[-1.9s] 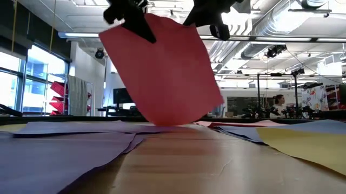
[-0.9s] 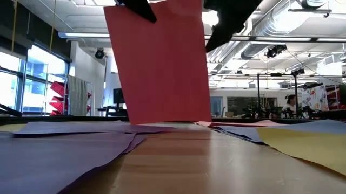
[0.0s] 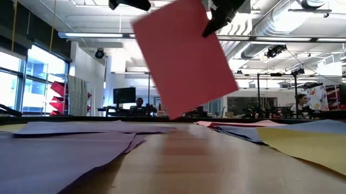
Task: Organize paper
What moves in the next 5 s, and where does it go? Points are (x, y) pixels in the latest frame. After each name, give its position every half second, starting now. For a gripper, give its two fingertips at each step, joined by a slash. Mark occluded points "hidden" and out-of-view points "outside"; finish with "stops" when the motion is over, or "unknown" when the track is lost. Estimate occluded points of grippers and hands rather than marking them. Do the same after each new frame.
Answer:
pink paper sheet: (185, 58) (234, 73) (248, 71) (245, 83) (239, 97) (239, 104) (243, 108) (241, 112) (237, 113) (236, 115) (236, 117)
robot's left gripper: (150, 8)/(150, 7) (133, 16)/(134, 15) stops
robot's right gripper: (204, 38)/(204, 38) (240, 51)/(240, 51) (247, 38)/(247, 38) (239, 73)/(239, 73) (236, 82)/(236, 82) (234, 94)/(234, 94) (239, 95)/(239, 95) (235, 107)/(235, 107) (229, 107)/(229, 107) (232, 112)/(232, 112) (229, 113)/(229, 113)

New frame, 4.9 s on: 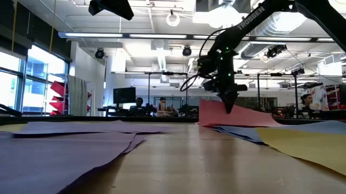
pink paper sheet: (236, 116) (240, 121) (241, 123) stops
robot's left gripper: (132, 18)/(133, 17) (132, 18)/(133, 17) (131, 19)/(132, 17) (131, 19)/(132, 18) (131, 20)/(132, 19) (131, 20)/(132, 19) (131, 20)/(132, 19) (130, 20)/(131, 19) (130, 20)/(131, 19) (130, 19)/(130, 18) (78, 45)/(79, 45)
robot's right gripper: (229, 113)/(229, 113) (237, 111)/(232, 109) (234, 102)/(235, 104) (246, 128)/(246, 128) (244, 129)/(244, 129) (242, 120)/(242, 120) (252, 85)/(252, 85) (293, 129)/(293, 129) (289, 134)/(289, 134) (268, 108)/(268, 108) (215, 48)/(215, 48)

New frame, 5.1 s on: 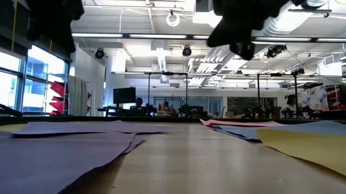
purple paper sheet: (95, 128) (95, 128) (95, 128) (99, 109) (113, 60) (134, 35) (147, 31) (145, 39) (143, 46) (119, 52) (86, 57)
robot's left gripper: (74, 52)/(75, 52) (54, 90)/(55, 90) (50, 91)/(50, 91) (74, 60)/(74, 60) outside outside outside outside/(141, 10) outside outside outside
robot's right gripper: (207, 47)/(207, 47) (168, 99)/(167, 102) (161, 139)/(156, 134) (175, 138)/(175, 138) outside outside outside outside outside outside outside/(168, 8)

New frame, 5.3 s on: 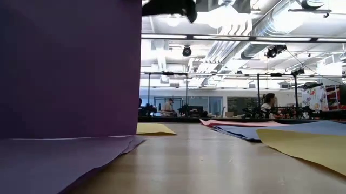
purple paper sheet: (65, 60) (57, 59) (68, 35) (63, 58) (59, 80) (55, 96) (51, 103) (48, 109) (48, 110) (50, 113) (49, 113)
robot's left gripper: outside outside outside outside outside outside outside outside (6, 28)/outside (12, 16)/outside (32, 33)/outside
robot's right gripper: outside/(134, 14) outside outside outside (36, 57)/(36, 57) (26, 19)/(26, 19) (17, 59)/(17, 59) (17, 57)/(17, 57) (6, 57)/(6, 57) (18, 70)/(18, 70) (19, 71)/(19, 71)

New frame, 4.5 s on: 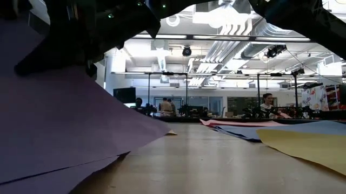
purple paper sheet: (50, 113) (49, 113) (48, 113) (45, 122) (40, 135) (39, 142) (41, 145) (42, 147) (46, 149) (46, 151) (48, 154)
robot's left gripper: (12, 16)/outside (32, 33)/outside (29, 50)/outside outside outside outside outside outside outside outside outside
robot's right gripper: (18, 70)/(18, 70) (19, 71)/(19, 71) (16, 69)/(16, 69) (21, 70)/(25, 74) (55, 68)/(74, 84) (100, 41)/(116, 57) (99, 26)/(118, 46) (127, 27)/(139, 39) (126, 42)/(135, 51) (141, 50)/(148, 57) (143, 63)/(146, 66)

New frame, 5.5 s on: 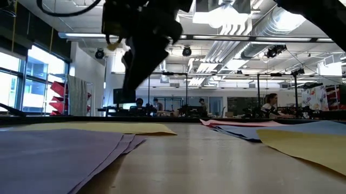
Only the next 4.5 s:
yellow paper sheet: (97, 128) (99, 128) (148, 109) (205, 59) (322, 13) hidden (297, 24) (289, 32) (311, 11) (265, 59)
robot's right gripper: (129, 90)/(125, 95) (163, 152)/(159, 144) (163, 136)/(163, 136) outside outside outside outside outside outside outside

